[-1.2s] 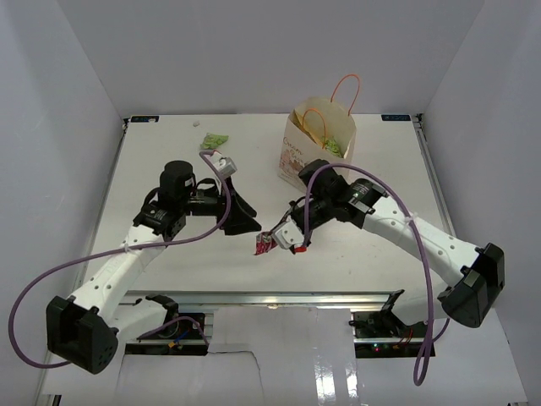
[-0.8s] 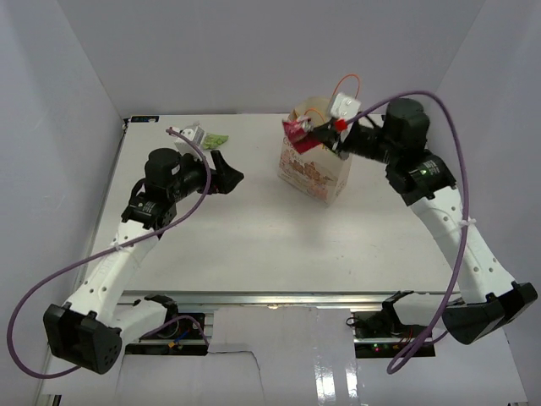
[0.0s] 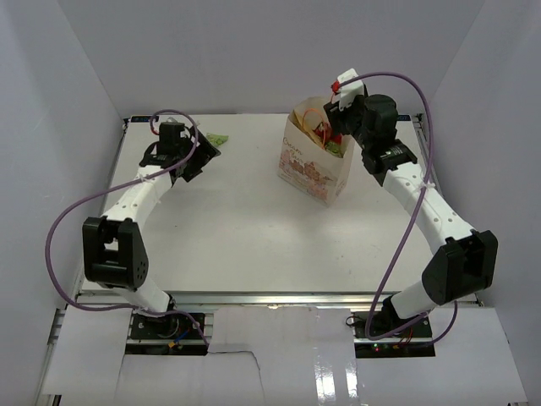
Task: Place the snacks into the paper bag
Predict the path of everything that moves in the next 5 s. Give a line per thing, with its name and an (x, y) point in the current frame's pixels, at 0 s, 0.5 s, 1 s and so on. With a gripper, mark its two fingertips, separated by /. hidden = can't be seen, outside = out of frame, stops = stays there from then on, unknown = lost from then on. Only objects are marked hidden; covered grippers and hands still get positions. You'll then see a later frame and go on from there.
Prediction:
red snack packet: (324, 133) (311, 128) stops
green snack packet: (215, 140) (215, 140) (216, 140) (221, 148) (248, 206) (256, 229) (255, 231) (284, 178) (311, 139) (320, 137) (327, 135)
robot's left gripper: (202, 169)/(219, 153) (208, 158)/(220, 141) (207, 149)/(209, 140) (214, 150)/(214, 148) (238, 205)/(239, 203) (254, 229)/(254, 227) (253, 235)/(256, 227) (232, 190)/(244, 184) (225, 191)/(239, 187) (209, 193)/(228, 192) (208, 194)/(227, 191)
robot's right gripper: (331, 112)/(349, 101) (340, 149)/(362, 126) (337, 201)/(353, 180) (330, 218)/(338, 193) (300, 257)/(292, 227) (269, 243)/(264, 224) (263, 230)/(262, 229) (287, 183)/(288, 183) (339, 102)/(339, 102) (327, 130)/(345, 120) (366, 154)/(396, 147)

